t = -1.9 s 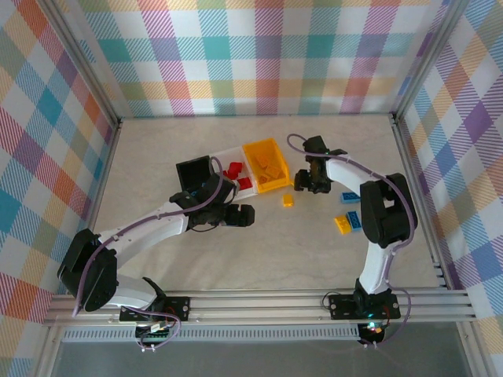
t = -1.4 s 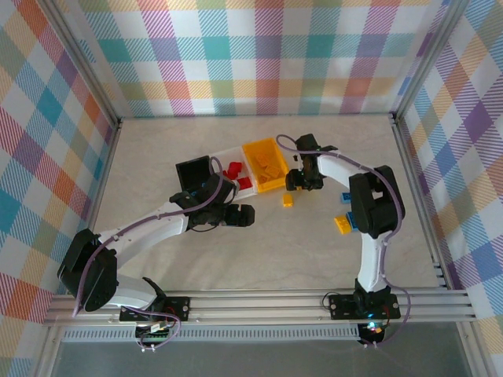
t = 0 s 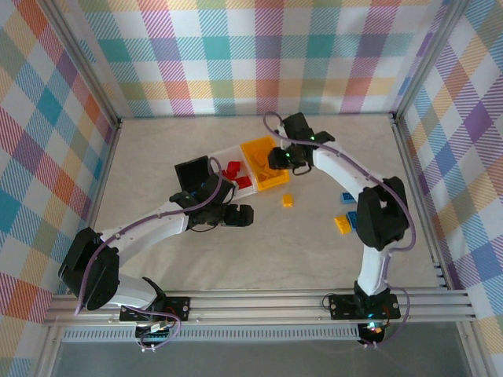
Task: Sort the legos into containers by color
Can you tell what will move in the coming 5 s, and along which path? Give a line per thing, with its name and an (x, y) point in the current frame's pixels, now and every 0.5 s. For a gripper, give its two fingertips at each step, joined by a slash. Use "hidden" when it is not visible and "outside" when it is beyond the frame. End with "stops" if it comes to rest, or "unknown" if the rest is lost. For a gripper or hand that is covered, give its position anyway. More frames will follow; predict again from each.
long yellow lego brick: (343, 225) hidden hidden hidden hidden (342, 224) (340, 224) (336, 224) (326, 225) (305, 207) (281, 183)
blue lego brick: (354, 221) hidden hidden hidden hidden hidden hidden hidden (351, 210) stops
robot's left gripper: (227, 216)/(249, 217) (242, 218)/(264, 220) (275, 208)/(297, 212) (278, 200)/(297, 205) (279, 201)/(287, 204) (274, 201)/(281, 203) (263, 166)/(270, 167) (255, 158)/(271, 161) (248, 160)/(266, 162) (216, 165)/(238, 166) (201, 191)/(223, 191)
robot's right gripper: (273, 163)/(282, 162) (269, 164)/(285, 163) (325, 214)/(347, 220) (329, 235)/(352, 243) (332, 229)/(352, 240) (331, 212)/(350, 222) (331, 214)/(347, 222) (327, 216)/(343, 222) (324, 222)/(333, 224) (282, 175)/(291, 177) (259, 157)/(274, 158)

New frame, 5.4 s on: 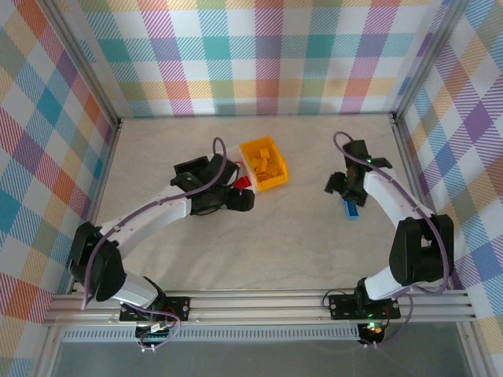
blue lego brick: (351, 209) (351, 209) (339, 207) (281, 194) (222, 182) (204, 189) stops
blue lego brick: hidden hidden hidden hidden (351, 196) (351, 196) (351, 196) (351, 196) (349, 195) (348, 194) (332, 183)
robot's left gripper: (227, 198)/(248, 200) (232, 197)/(253, 199) (228, 198)/(250, 199) (215, 194)/(238, 195) (169, 192)/(195, 190) (164, 200)/(190, 196) (191, 201)/(214, 198) (209, 201)/(231, 200) (208, 200)/(230, 199) (204, 200)/(227, 199) (203, 199)/(226, 198)
robot's right gripper: (330, 191)/(350, 199) (340, 210)/(361, 218) (344, 204)/(354, 208) (308, 193)/(317, 195) (213, 172)/(221, 171) (197, 174)/(211, 174) (325, 162)/(347, 173) (339, 198)/(364, 209) (337, 191)/(361, 200) (340, 191)/(356, 196) (333, 178)/(347, 184)

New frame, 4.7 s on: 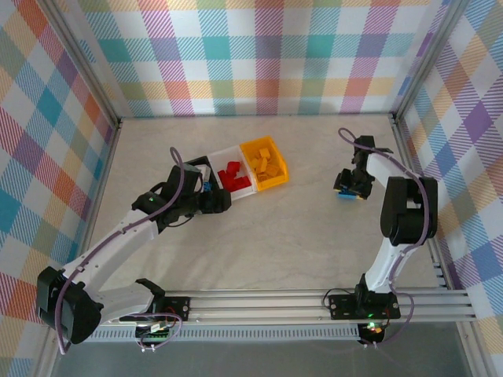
blue lego brick: (347, 194) (322, 176) (243, 168) (209, 173) (197, 173) (194, 175) (194, 182) stops
robot's left gripper: (204, 200)/(227, 198) (202, 199)/(225, 197) (180, 196)/(204, 191) (167, 200)/(191, 192) (166, 203)/(190, 196) (164, 205)/(188, 197) (164, 205)/(188, 197) (165, 205)/(189, 197) (172, 195)/(195, 186) (166, 191)/(189, 179) (159, 195)/(185, 187)
robot's right gripper: (340, 190)/(355, 195) (315, 173)/(330, 178) (239, 168)/(252, 169) (200, 175)/(213, 176) (195, 176)/(207, 176) (184, 169)/(200, 171) (183, 169)/(199, 171) (183, 170)/(198, 171) (200, 137)/(216, 131) (277, 161)/(302, 148) (324, 173)/(354, 167)

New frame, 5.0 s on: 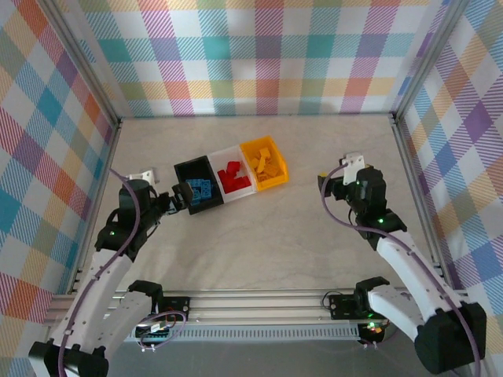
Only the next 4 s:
small yellow lego brick: (265, 153) (265, 153) (267, 153) (270, 152) (277, 151) stops
long yellow lego brick: (261, 164) (261, 164) (263, 164) (266, 163) (271, 162) stops
blue lego brick: (206, 189) (206, 189) (207, 187) (209, 184) (213, 179) stops
blue lego brick: (194, 183) (194, 183) (195, 181) (198, 178) (203, 173) stops
black bin: (199, 185) (199, 185) (200, 182) (202, 179) (207, 174) stops
white bin: (232, 174) (232, 174) (234, 172) (236, 170) (240, 167) stops
yellow bin: (264, 163) (264, 163) (266, 162) (269, 162) (274, 161) stops
robot's left gripper: (159, 195)/(185, 187) (149, 198)/(177, 189) (143, 197)/(172, 190) (153, 186)/(181, 182) (159, 181)/(186, 178) (159, 184)/(186, 181) (155, 185)/(182, 181) stops
robot's right gripper: (325, 174)/(355, 167) (328, 186)/(354, 183) (326, 180)/(352, 177) (326, 178)/(352, 175) (326, 178)/(352, 175) (326, 182)/(352, 179) (327, 190)/(353, 187) (331, 179)/(357, 178) (330, 181)/(356, 180)

